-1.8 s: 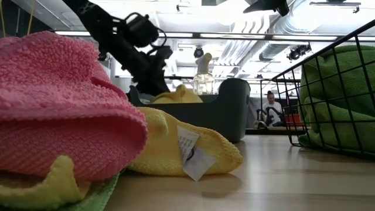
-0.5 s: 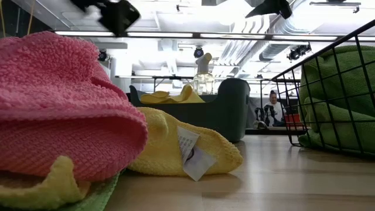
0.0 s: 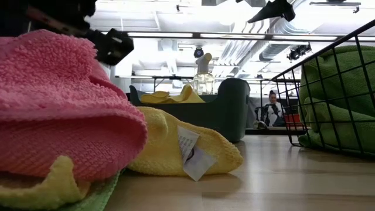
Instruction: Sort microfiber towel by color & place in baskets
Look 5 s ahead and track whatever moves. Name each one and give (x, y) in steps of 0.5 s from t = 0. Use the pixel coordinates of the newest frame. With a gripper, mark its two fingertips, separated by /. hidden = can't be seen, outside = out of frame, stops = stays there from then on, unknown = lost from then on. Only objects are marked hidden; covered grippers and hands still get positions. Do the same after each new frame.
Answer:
pink microfiber towel: (63, 108) (63, 110) (63, 110) (64, 114) (70, 97) (95, 43) (119, 7) hidden hidden (12, 44) (7, 76)
yellow towel with white tag: (108, 149) (108, 149) (108, 149) (108, 151) (107, 148) (103, 138) (100, 129) stops
robot's left gripper: (80, 67)/(23, 48) outside outside (107, 10)/outside (100, 71)/(70, 58) outside outside outside outside outside outside
robot's right gripper: (237, 3)/(248, 22) (239, 7)/(250, 24) (239, 7)/(250, 25) (242, 12)/(253, 28) (248, 19)/(258, 33) stops

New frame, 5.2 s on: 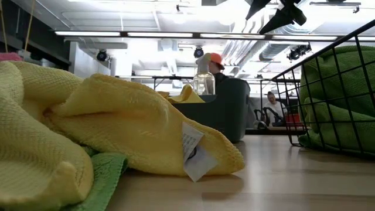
pink microfiber towel: (7, 82) hidden hidden hidden hidden hidden hidden hidden hidden (12, 111) (12, 111)
yellow towel with white tag: (100, 129) (100, 129) (100, 129) (100, 129) (100, 129) (100, 130) (103, 104) (105, 79) (155, 79) (192, 83) (180, 104)
green microfiber towel: (73, 169) (73, 169) (73, 169) (73, 169) (73, 169) (73, 169) (73, 168) (73, 166) (72, 162) (71, 158) (71, 158)
robot's left gripper: outside outside outside outside outside (81, 64)/(55, 32) (88, 82)/(71, 60) outside outside (200, 38)/(200, 38) (181, 79)/(181, 79)
robot's right gripper: (247, 20)/(260, 33) (247, 20)/(260, 33) (247, 20)/(260, 33) (247, 20)/(260, 33) (245, 24)/(259, 36) (241, 31)/(255, 43) (241, 31)/(255, 43) (238, 15)/(250, 30) outside/(259, 7) outside/(263, 12) outside/(263, 13)

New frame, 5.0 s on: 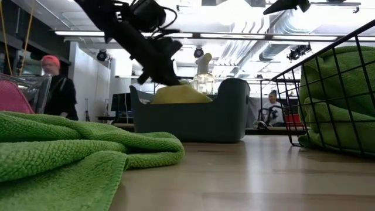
green microfiber towel: (71, 158) (71, 158) (71, 158) (71, 158) (71, 160) (124, 104) (151, 69) (159, 53) (183, 36) (250, 25) (340, 38)
robot's left gripper: (181, 79)/(181, 79) (185, 69)/(188, 66) (168, 45)/(173, 35) (115, 33)/(96, 13) (106, 117)/(91, 111) (156, 11)/(156, 11) outside outside outside outside outside
robot's right gripper: outside/(263, 13) outside/(263, 14) outside/(263, 15) (251, 10)/(261, 26) (243, 23)/(255, 36) (235, 8)/(245, 26) outside outside outside outside outside

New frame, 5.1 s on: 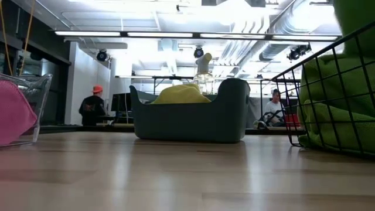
green microfiber towel: (359, 41) (349, 53) (353, 88) (349, 79) (352, 91) stops
robot's left gripper: outside outside outside outside outside outside outside outside (108, 14)/(108, 14) (104, 23)/(104, 23) (104, 27)/(104, 27)
robot's right gripper: outside (344, 43)/(344, 43) outside outside outside outside outside outside outside outside (283, 27)/(283, 27)

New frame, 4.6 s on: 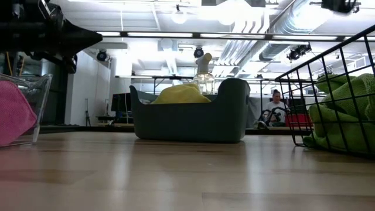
robot's right gripper: outside (282, 28)/(282, 28) (297, 32)/(297, 32) (294, 44)/(294, 44) stops

